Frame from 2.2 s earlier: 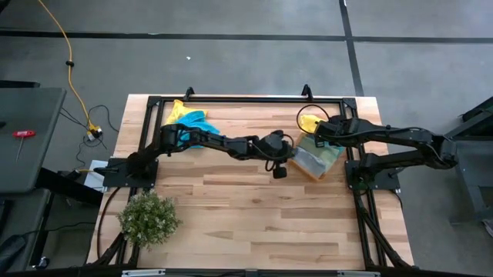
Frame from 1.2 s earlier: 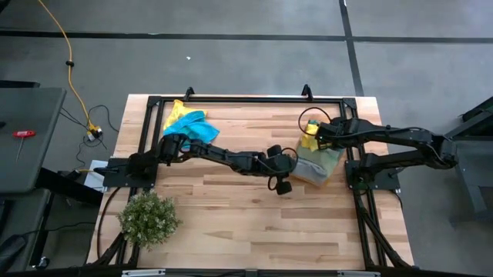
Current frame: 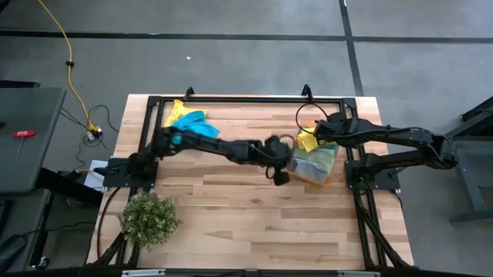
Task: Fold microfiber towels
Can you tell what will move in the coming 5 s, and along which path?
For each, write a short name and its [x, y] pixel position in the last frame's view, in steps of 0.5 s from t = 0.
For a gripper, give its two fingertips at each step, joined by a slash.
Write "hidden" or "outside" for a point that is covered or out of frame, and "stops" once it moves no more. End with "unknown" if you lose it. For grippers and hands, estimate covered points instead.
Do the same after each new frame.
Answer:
robot's left gripper: [291, 163]/[291, 163] [275, 147]/[275, 147] [255, 155]/[255, 155] [224, 151]/[224, 151] [203, 146]/[203, 146] [204, 138]/[207, 142] [196, 143]/[202, 149] [195, 145]/[200, 150] [202, 147]/[203, 148] [214, 152]/[214, 152] [203, 147]/[206, 151]
robot's right gripper: [332, 131]/[340, 129] [325, 133]/[331, 132] [317, 132]/[322, 131] [301, 127]/[306, 123] [290, 150]/[291, 145] [289, 147]/[291, 142] stops

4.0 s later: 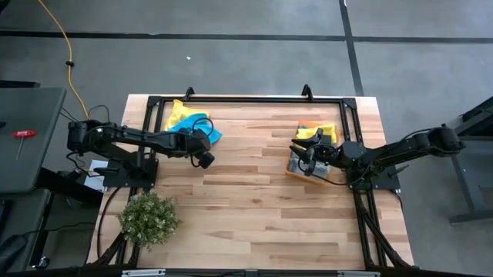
blue towel: [194, 131] [194, 131] [194, 131] [194, 131] [202, 139] [214, 153] [220, 158] [220, 158] [221, 158] [221, 158] [224, 160]
crumpled yellow towel: [185, 121] [185, 121] [185, 121] [185, 121] [193, 129] [205, 144] [210, 149] stops
robot's left gripper: [202, 147]/[203, 148] [214, 152]/[214, 152] [203, 147]/[206, 151] [198, 148]/[202, 153] [204, 150]/[204, 150] [222, 169]/[223, 169] [225, 168]/[225, 168] [225, 169]/[225, 169] [225, 169]/[225, 169] [224, 166]/[224, 166] [211, 163]/[213, 168]
robot's right gripper: [289, 146]/[291, 140] [290, 145]/[291, 140] [290, 145]/[291, 140] [290, 145]/[291, 140] [290, 145]/[291, 140] [289, 147]/[290, 142] [269, 176]/[270, 169] [246, 172]/[248, 163] [241, 168]/[244, 158] [245, 163]/[245, 163] [259, 158]/[259, 158]

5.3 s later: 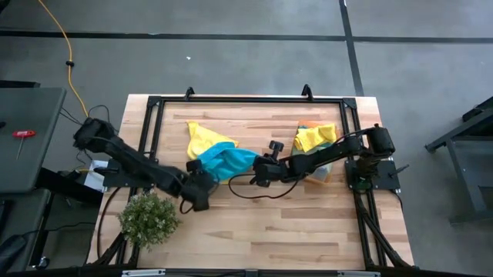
blue towel: [226, 161] [227, 160] [227, 160] [227, 159] [227, 159] [227, 159] [227, 159] [227, 159] [236, 148] [242, 135] [245, 108]
robot's left gripper: [210, 179]/[211, 186] [207, 180]/[208, 187] [206, 173]/[206, 173] [212, 159]/[212, 159] [212, 159]/[212, 159] [212, 159]/[212, 159] [212, 159]/[212, 159] [212, 159]/[212, 159] [199, 141]/[199, 141] [198, 111]/[198, 111] [206, 84]/[206, 84]
robot's right gripper: [259, 157]/[259, 157] [257, 159]/[257, 159] [256, 159]/[256, 159] [254, 158]/[254, 158] [254, 158]/[254, 158] [254, 158]/[254, 158] [254, 158]/[254, 158] [254, 158]/[254, 158] [268, 141]/[268, 141] [277, 120]/[277, 120] [282, 93]/[282, 93]

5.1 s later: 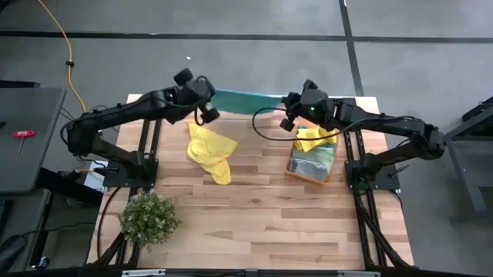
blue towel: [246, 102] [248, 122] [250, 134] stops
robot's left gripper: [207, 87]/[207, 87] [209, 129]/[209, 129] [215, 133]/[215, 133] [221, 123]/[221, 123] [225, 119]/[225, 119] [223, 115]/[223, 116] [219, 113]/[222, 116] [226, 118]/[228, 126] [221, 129]/[223, 136] stops
robot's right gripper: [282, 97]/[282, 97] [277, 137]/[277, 137] [284, 149]/[284, 149] [287, 134]/[287, 134] [288, 127]/[288, 127] [285, 125]/[285, 125] [284, 122]/[289, 119] [276, 137]/[280, 130] [276, 145]/[277, 137] [276, 147]/[277, 141] [278, 148]/[278, 148]

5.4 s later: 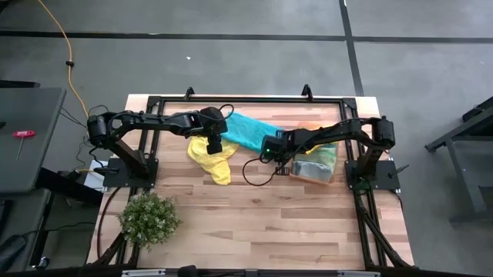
blue towel: [250, 133] [251, 133] [252, 134] [253, 134] [253, 134] [252, 135] [249, 137] [248, 146] stops
crumpled yellow towel: [210, 151] [211, 153] [212, 155] [207, 153] [201, 150] [197, 148] [197, 148] [195, 145] [193, 142] [185, 127] [186, 126]
robot's left gripper: [220, 129]/[221, 136] [222, 132]/[222, 140] [224, 132]/[224, 139] [197, 122]/[197, 129] [202, 118]/[203, 125] [229, 128]/[230, 133] [221, 142]/[221, 143] [221, 160]/[221, 160] [210, 159]/[211, 160] [195, 151]/[195, 152] [190, 142]/[191, 142]

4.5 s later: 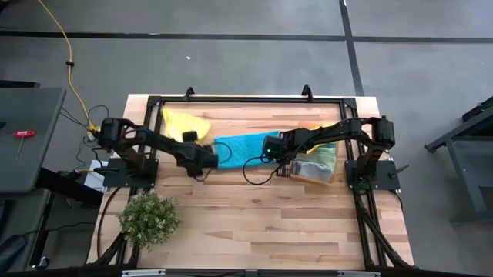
blue towel: [246, 149] [246, 149] [246, 149] [246, 149] [246, 150] [246, 152] [246, 157] [244, 162] [242, 164] [244, 163] [246, 161]
robot's left gripper: [195, 151]/[195, 152] [190, 142]/[191, 142] [202, 148]/[202, 151] [219, 164]/[219, 171] [220, 164]/[220, 172] [218, 167]/[218, 171] [217, 172]/[217, 172] [212, 180]/[212, 180] [212, 163]/[212, 163] [211, 157]/[211, 157] [209, 155]/[210, 156]
robot's right gripper: [279, 159]/[279, 159] [279, 159]/[279, 159] [279, 159]/[279, 159] [278, 159]/[278, 159] [278, 159]/[278, 159] [280, 164]/[280, 164] [281, 167]/[281, 167] [279, 176]/[279, 176] [273, 165]/[273, 165] [275, 158]/[275, 158] [272, 157]/[272, 157]

